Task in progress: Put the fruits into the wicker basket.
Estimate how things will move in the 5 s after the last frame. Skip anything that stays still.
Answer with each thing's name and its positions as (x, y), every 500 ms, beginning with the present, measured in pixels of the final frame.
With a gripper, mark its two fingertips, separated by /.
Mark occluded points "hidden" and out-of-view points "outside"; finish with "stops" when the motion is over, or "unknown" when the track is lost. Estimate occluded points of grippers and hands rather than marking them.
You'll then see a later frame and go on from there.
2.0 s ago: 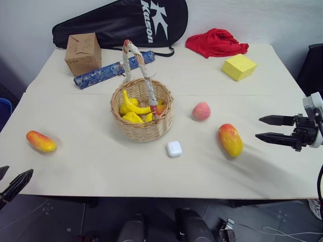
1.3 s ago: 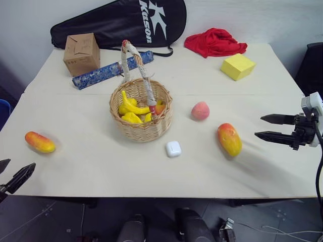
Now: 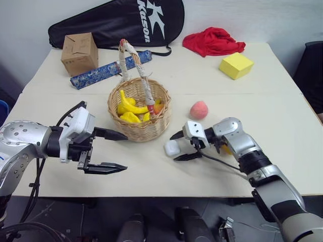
white earbud case: (172, 148) (209, 126) (265, 117) (269, 137) (271, 138) (274, 140) (276, 140) (276, 139) (275, 138) (276, 139) hidden
small red-yellow mango: hidden hidden hidden hidden hidden (45, 136) (64, 129) (109, 114) (153, 100) (150, 97) (144, 96)
left gripper: (128, 138)/(128, 167) (132, 134)/(132, 163) (134, 125)/(137, 152) (128, 115)/(133, 141) (99, 120)/(99, 141) (69, 125)/(65, 141) (75, 122)/(71, 133) (118, 104)/(116, 111) (150, 88)/(150, 92) (128, 78)/(133, 102) (134, 88)/(136, 120)
right gripper: (170, 139)/(173, 159) (212, 119)/(204, 134) (272, 108)/(255, 114) (273, 119)/(255, 124) (239, 114)/(232, 132) (205, 110)/(209, 139) (194, 102)/(200, 136) (198, 97)/(198, 128) (205, 90)/(198, 119) (227, 93)/(213, 111) (206, 97)/(191, 107)

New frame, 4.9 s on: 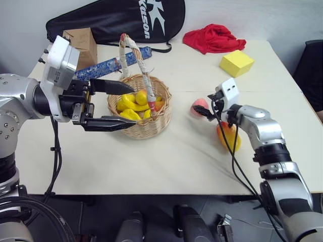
small red-yellow mango: (144, 96) (143, 96) (143, 96) (143, 96) (141, 96) (141, 97) (137, 96) (133, 95) (130, 94) (126, 95) (123, 96)
pink peach: (200, 107) (198, 105) (179, 100) (159, 94) (155, 94) (154, 95) (151, 94) (146, 92) (143, 91) (141, 91) (139, 91)
large red-yellow mango: (229, 136) (228, 136) (230, 137) (231, 137) (229, 136) (227, 134) (204, 113) (177, 87) (152, 63) (144, 78) (136, 94)
wicker basket: (140, 103) (139, 103) (140, 103) (142, 103) (141, 103) (140, 104) (138, 104) (134, 102) (131, 102) (129, 102) (126, 102)
left gripper: (135, 90)/(136, 123) (131, 78)/(136, 109) (123, 75)/(130, 106) (116, 73)/(124, 102) (124, 75)/(132, 103) (137, 76)/(143, 104) (125, 73)/(133, 101) (107, 70)/(117, 96) (96, 69)/(108, 93) (99, 69)/(110, 94) (102, 69)/(113, 94)
right gripper: (207, 96)/(193, 107) (202, 99)/(186, 106) (202, 86)/(188, 96) (201, 72)/(189, 85) (222, 96)/(217, 111) (225, 119)/(232, 138) (206, 105)/(209, 122) (180, 82)/(175, 95) (159, 61)/(148, 70) (161, 77)/(151, 87) (163, 93)/(153, 104)

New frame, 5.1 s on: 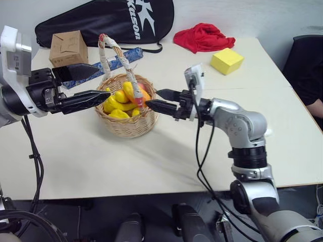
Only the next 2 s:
white earbud case: (263, 132) (263, 131) (266, 132) (269, 134) (269, 134)
small red-yellow mango: (123, 96) (126, 96) (149, 94) (229, 76) (236, 90)
pink peach: (139, 91) (142, 93) (146, 97) hidden hidden
large red-yellow mango: (136, 94) (138, 95) (162, 94) (244, 78) (251, 95)
wicker basket: (127, 102) (129, 103) (152, 102) (230, 83) (237, 96)
left gripper: (100, 69)/(111, 94) (98, 70)/(109, 95) (107, 71)/(118, 96) (138, 80)/(144, 105) (145, 85)/(149, 109)
right gripper: (156, 92)/(145, 102) (147, 96)/(138, 103) (169, 92)/(161, 95) (255, 74)/(245, 77) (261, 105)/(245, 115)

